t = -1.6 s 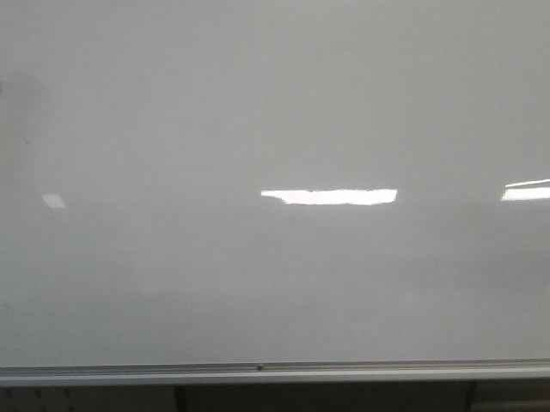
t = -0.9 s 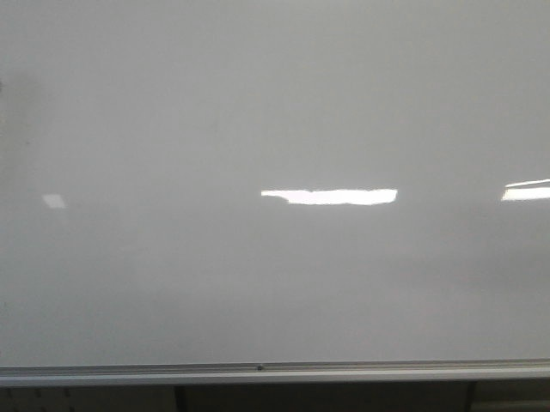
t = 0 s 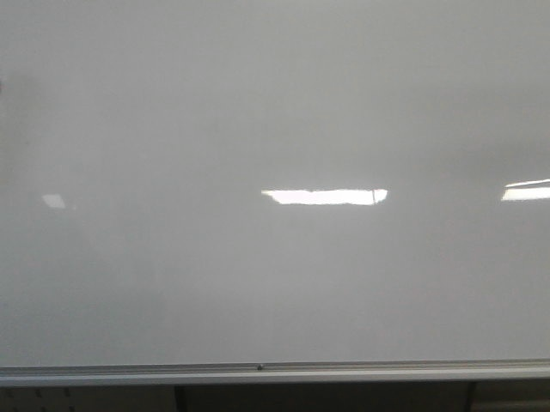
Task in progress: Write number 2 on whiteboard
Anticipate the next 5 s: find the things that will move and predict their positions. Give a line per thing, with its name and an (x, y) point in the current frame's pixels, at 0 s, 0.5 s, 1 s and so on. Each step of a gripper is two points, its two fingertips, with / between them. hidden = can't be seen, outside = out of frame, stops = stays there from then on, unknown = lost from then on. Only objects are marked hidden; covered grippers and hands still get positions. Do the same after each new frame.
whiteboard marker with taped magnet: hidden hidden hidden hidden hidden hidden hidden hidden (14, 18) (106, 26) (168, 38)
robot's left gripper: outside outside outside outside outside outside outside outside outside (95, 90)/(94, 96) (134, 115)/(133, 122)

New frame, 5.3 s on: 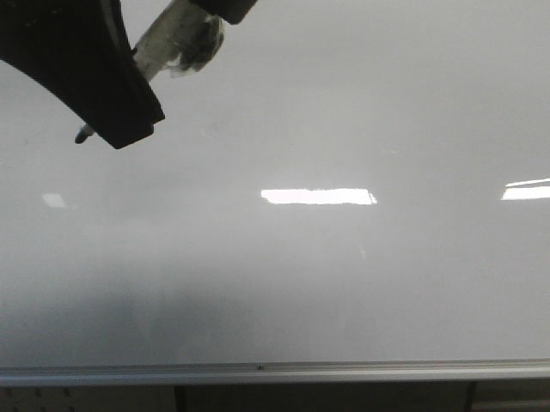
whiteboard marker with taped magnet: (168, 38) (181, 41) (326, 32) (502, 27) (539, 21) (473, 33) (421, 42) (442, 80) (438, 124) (449, 92) (458, 60)
robot's left gripper: (134, 115)/(133, 122) (141, 107)/(139, 122) outside outside outside outside outside outside outside outside outside
robot's right gripper: outside outside outside outside outside outside outside (470, 55)/(492, 50) (471, 109)/(492, 104) (479, 28)/(501, 23) outside

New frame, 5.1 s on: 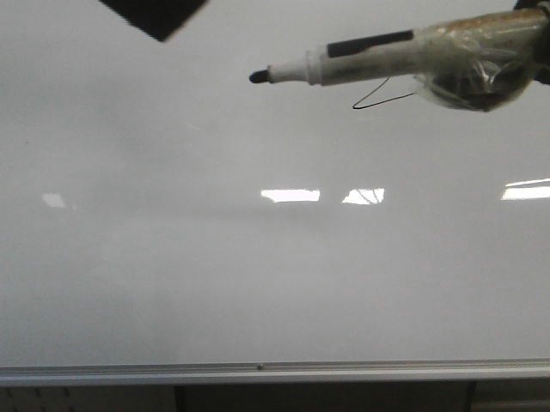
whiteboard marker with taped magnet: (449, 50) (447, 44) (447, 46) hidden hidden (2, 5) (13, 59) (19, 84) stops
robot's left gripper: outside (371, 59)/(398, 88) (386, 63)/(395, 73) outside outside outside (12, 103)/(27, 103) outside/(26, 111) outside outside outside

